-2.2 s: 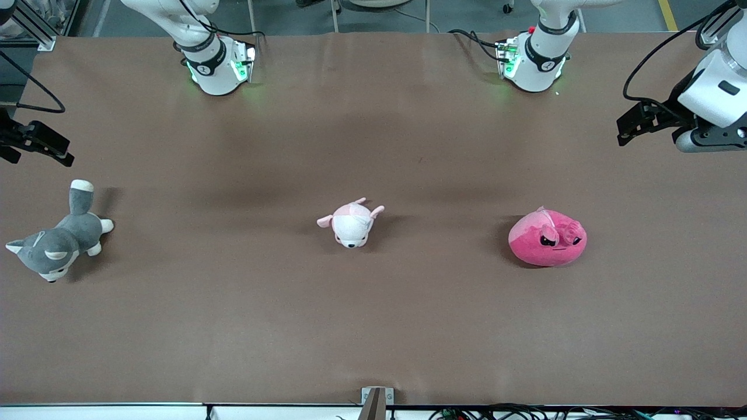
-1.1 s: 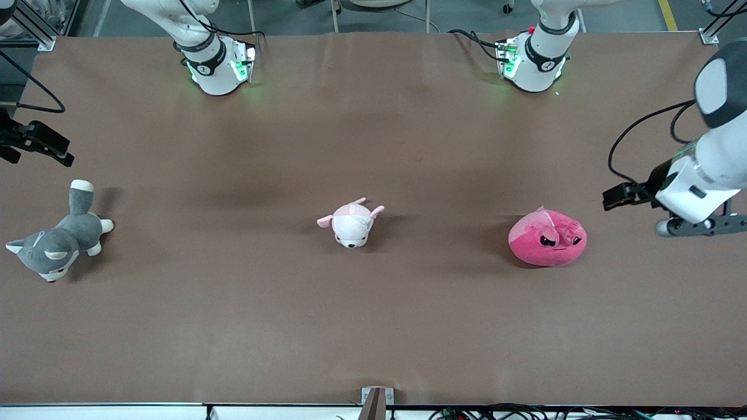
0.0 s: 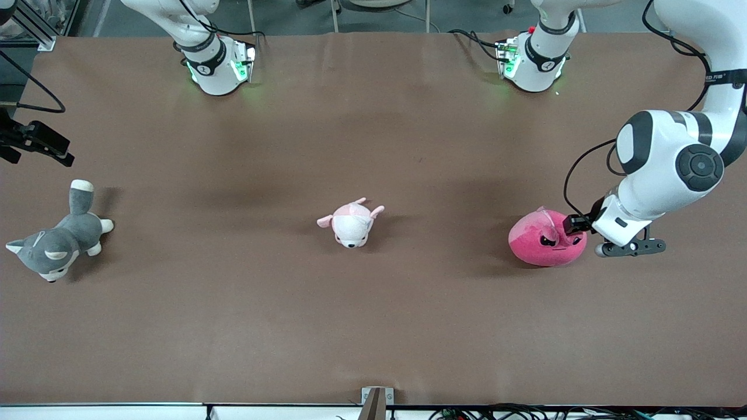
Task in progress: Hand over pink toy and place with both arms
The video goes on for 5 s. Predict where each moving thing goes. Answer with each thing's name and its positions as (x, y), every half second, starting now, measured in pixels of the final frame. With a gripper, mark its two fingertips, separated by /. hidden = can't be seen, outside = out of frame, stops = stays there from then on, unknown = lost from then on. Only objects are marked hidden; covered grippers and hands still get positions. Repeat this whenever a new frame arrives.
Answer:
round bright pink plush toy: (547, 238) (549, 239) (561, 258) (512, 238) (438, 209) (351, 177) (320, 187) (301, 186) (296, 181) stops
robot's left gripper: (568, 232)/(592, 230) (575, 234)/(578, 234) (577, 239)/(580, 239) (534, 217)/(538, 217) (457, 184)/(461, 184) (363, 163)/(366, 163) (318, 165)/(321, 164) (298, 157)/(302, 157) stops
robot's right gripper: (22, 160)/(71, 163) (22, 160)/(71, 163) (26, 160)/(74, 163) (59, 160)/(101, 158) (106, 156)/(137, 148) (157, 153)/(181, 143) (205, 161)/(230, 150) (239, 176)/(265, 166) (252, 178)/(278, 167) (257, 173)/(283, 162) (264, 171)/(275, 166)

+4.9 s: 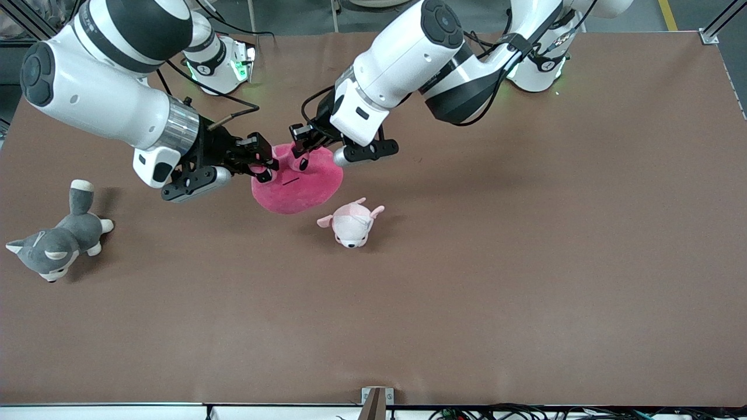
round bright pink plush toy: (296, 180) (279, 185) (262, 191) (240, 199) (201, 215) (193, 225) (201, 226) (204, 228) (202, 232) stops
robot's left gripper: (295, 154)/(298, 154) (294, 157)/(301, 155) (296, 172)/(329, 166) (356, 214)/(392, 204) (456, 248)/(496, 239) (534, 227)/(580, 219) (599, 194)/(650, 189) (618, 160)/(667, 155) (617, 150)/(667, 145) stops
robot's right gripper: (260, 172)/(278, 165) (267, 165)/(272, 163) (266, 162)/(270, 161) (214, 184)/(218, 183) (175, 206)/(179, 205) (165, 219)/(169, 218) (174, 220)/(177, 219) (182, 221)/(184, 220) (184, 226)/(187, 225) (135, 226)/(151, 223) (58, 198)/(98, 192)

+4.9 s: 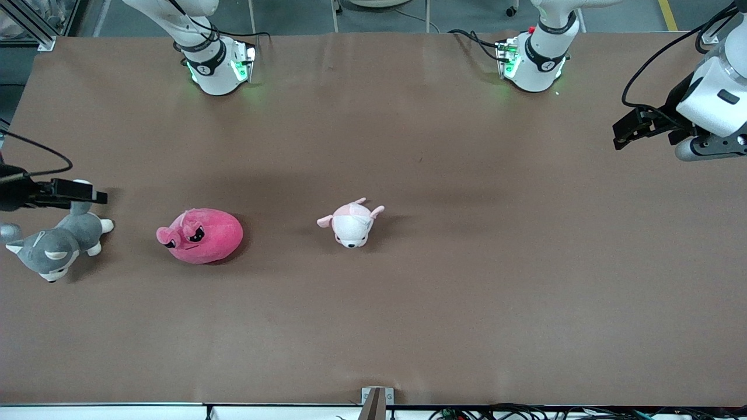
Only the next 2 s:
robot's right gripper: (75, 204)/(107, 199) (18, 178)/(70, 175) (9, 164)/(60, 168) (28, 151)/(76, 154) (30, 151)/(77, 154)

